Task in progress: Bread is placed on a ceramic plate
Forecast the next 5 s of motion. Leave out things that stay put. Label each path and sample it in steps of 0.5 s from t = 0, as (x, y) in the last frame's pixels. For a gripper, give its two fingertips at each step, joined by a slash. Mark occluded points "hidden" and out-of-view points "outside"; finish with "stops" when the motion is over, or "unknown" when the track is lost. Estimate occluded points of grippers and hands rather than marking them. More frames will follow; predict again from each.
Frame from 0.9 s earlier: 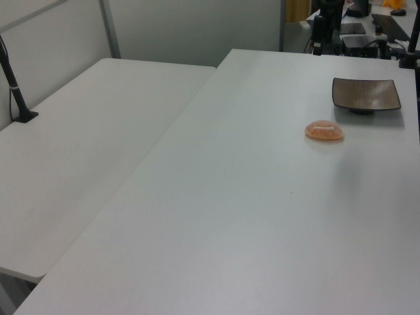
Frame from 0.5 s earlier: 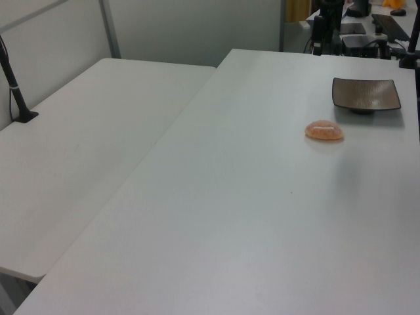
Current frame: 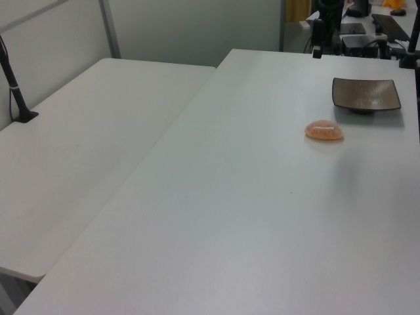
bread roll: (324, 131) (324, 131) (324, 131) (324, 131) (324, 131) (324, 128) (323, 121) (326, 109) (339, 94) (350, 87) (356, 94)
gripper: (327, 46)/(317, 58) (326, 70)/(317, 82) (321, 98)/(312, 111) (322, 108)/(313, 122) (322, 111)/(312, 125) (324, 120)/(317, 135) (321, 122)/(317, 130) (323, 102)/(318, 109) (341, 78)/(334, 84) (348, 83)/(342, 89) (357, 80)/(348, 90)

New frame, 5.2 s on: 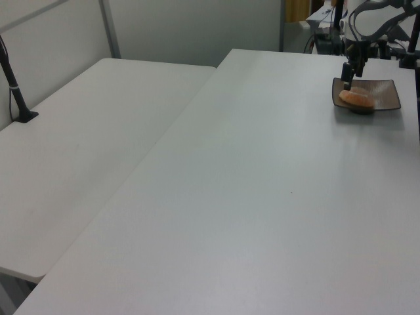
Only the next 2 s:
gripper: (358, 77)/(347, 90) (356, 65)/(345, 77) (342, 41)/(329, 49) (329, 42)/(318, 50) (328, 48)/(318, 59)

